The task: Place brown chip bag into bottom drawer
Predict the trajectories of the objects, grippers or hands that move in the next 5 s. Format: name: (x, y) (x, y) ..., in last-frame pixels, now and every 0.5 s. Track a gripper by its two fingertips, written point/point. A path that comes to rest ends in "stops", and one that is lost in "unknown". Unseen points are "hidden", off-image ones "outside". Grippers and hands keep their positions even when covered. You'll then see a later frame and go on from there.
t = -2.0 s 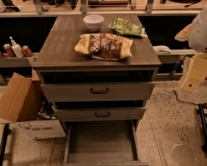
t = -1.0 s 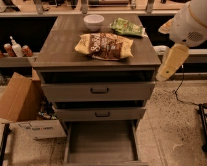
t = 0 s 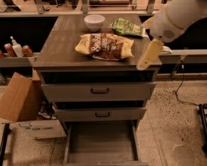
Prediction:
robot gripper: (139, 68)/(141, 26) (128, 63)/(131, 24) (117, 58)/(120, 23) (109, 55)/(113, 22) (106, 57)/(110, 26) (104, 57)/(108, 29) (103, 53)/(106, 32) (101, 46)/(104, 36) (100, 44)/(102, 37) (98, 43)/(100, 37) (98, 43)/(100, 37)

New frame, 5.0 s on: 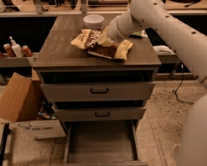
brown chip bag: (103, 45) (102, 45) (102, 45) (102, 45) (102, 46) (101, 46) (101, 47) (99, 45) (98, 41) (98, 40) (98, 39)
robot gripper: (98, 43)/(100, 37) (98, 43)/(100, 37) (98, 47)/(100, 34) (98, 53)/(101, 29) (99, 60)/(102, 25) (98, 59)/(102, 28) (97, 56)/(101, 35) (96, 51)/(99, 38) (96, 45)/(99, 36) (98, 43)/(101, 33) (99, 42)/(102, 30)

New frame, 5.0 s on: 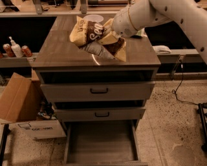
brown chip bag: (98, 39) (96, 49) (92, 66) (92, 83) (95, 97) (98, 109) (101, 121) (104, 128) (106, 134) (109, 140) (112, 145)
robot gripper: (99, 42)/(102, 30) (96, 53)/(99, 40) (92, 70)/(94, 56) (92, 87)/(94, 74) (94, 100)/(96, 88) (98, 112)/(99, 100) (102, 124)/(102, 112) (104, 131)/(105, 119) (107, 136)/(107, 125) (109, 142)/(109, 132) (110, 147)/(111, 138)

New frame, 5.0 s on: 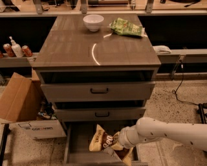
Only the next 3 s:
brown chip bag: (112, 145) (113, 147) (114, 147) (115, 145) (116, 143) (112, 143) (111, 143)
robot gripper: (110, 147)/(111, 138) (111, 149)/(112, 141) (111, 149)/(113, 141) (112, 146)/(114, 139) (113, 143)/(115, 137) (111, 142)/(116, 133) (110, 144)/(121, 126)

